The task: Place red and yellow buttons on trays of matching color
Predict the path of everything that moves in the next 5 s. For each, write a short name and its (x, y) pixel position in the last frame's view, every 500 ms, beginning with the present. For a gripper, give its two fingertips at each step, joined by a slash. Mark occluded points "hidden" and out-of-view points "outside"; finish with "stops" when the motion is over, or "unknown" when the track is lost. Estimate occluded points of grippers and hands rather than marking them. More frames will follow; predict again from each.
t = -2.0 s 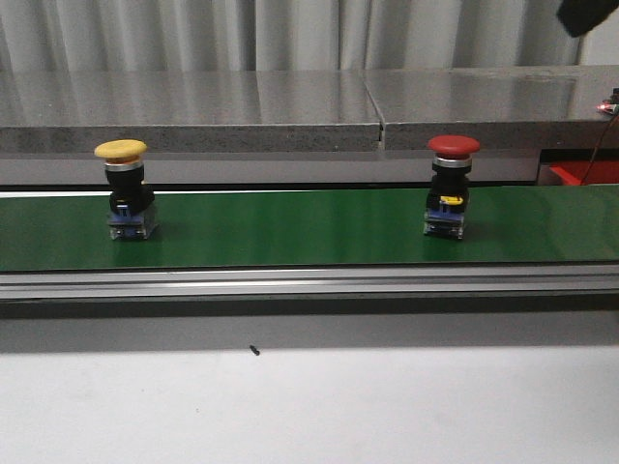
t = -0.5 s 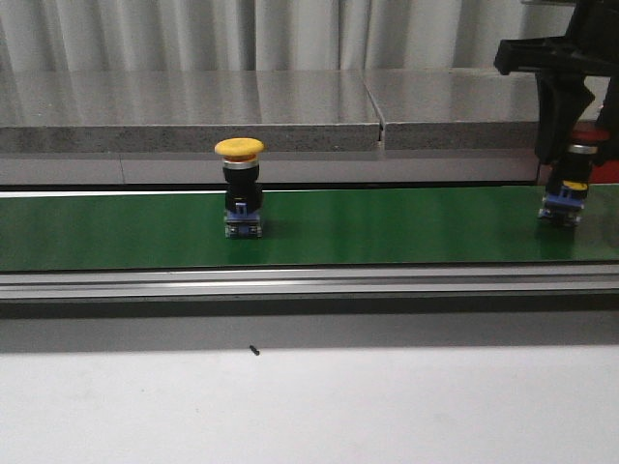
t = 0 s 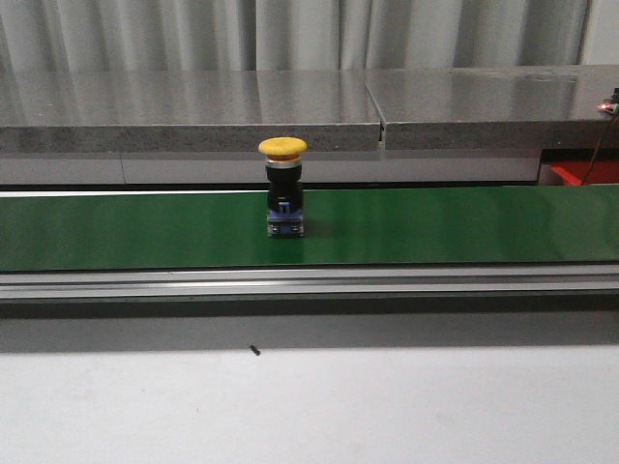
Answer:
yellow push button: (284, 187) (318, 186) (356, 185) (391, 185) (430, 185) (473, 184) (515, 183) (554, 182) (571, 170) hidden hidden
robot's right gripper: outside outside outside outside outside outside (576, 114)/outside (524, 152)/(597, 166) (534, 166)/(570, 171) outside outside

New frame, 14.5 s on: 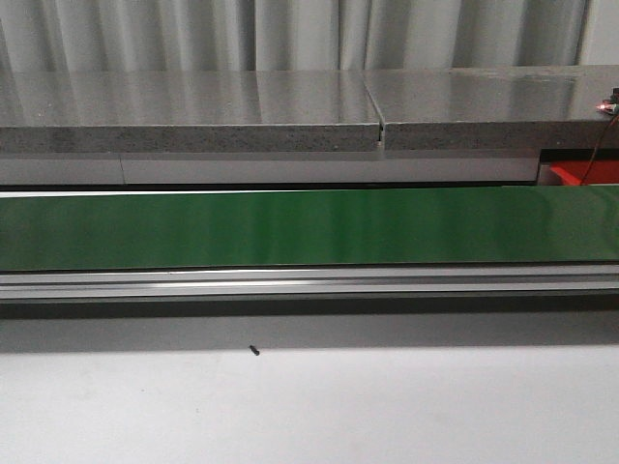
yellow push button: hidden hidden hidden hidden hidden (16, 194) (39, 194) (77, 193) (114, 193) (153, 192) (192, 191)

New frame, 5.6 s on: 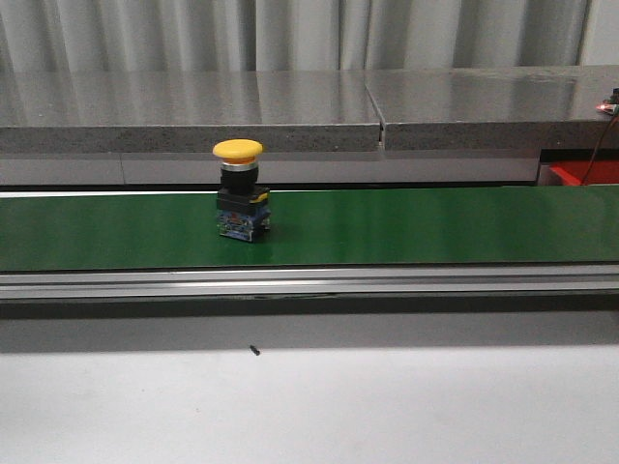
yellow push button: (242, 190) (279, 190) (317, 190) (354, 189) (394, 188) (435, 187) (474, 186) (514, 185) (536, 178) hidden hidden
red push button: hidden hidden hidden (12, 199) (48, 198) (89, 197) (127, 196) (167, 195) (201, 194) (248, 194) (288, 193)
robot's right gripper: outside outside outside outside outside outside (503, 85)/(583, 98) (471, 148)/(542, 152) (499, 158)/(537, 159) outside outside

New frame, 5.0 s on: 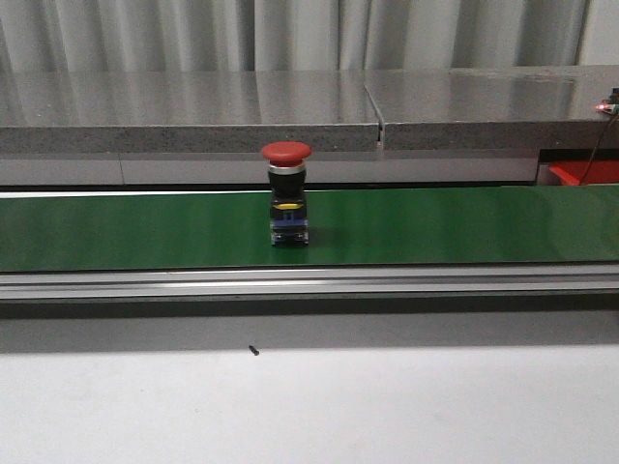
red push button: (288, 193) (329, 193) (366, 192) (405, 191) (444, 191) (488, 190) (531, 188) (578, 188) (604, 152) hidden hidden
robot's right gripper: outside outside outside outside outside outside (559, 107)/outside (549, 164)/(613, 166) (584, 135)/outside outside outside

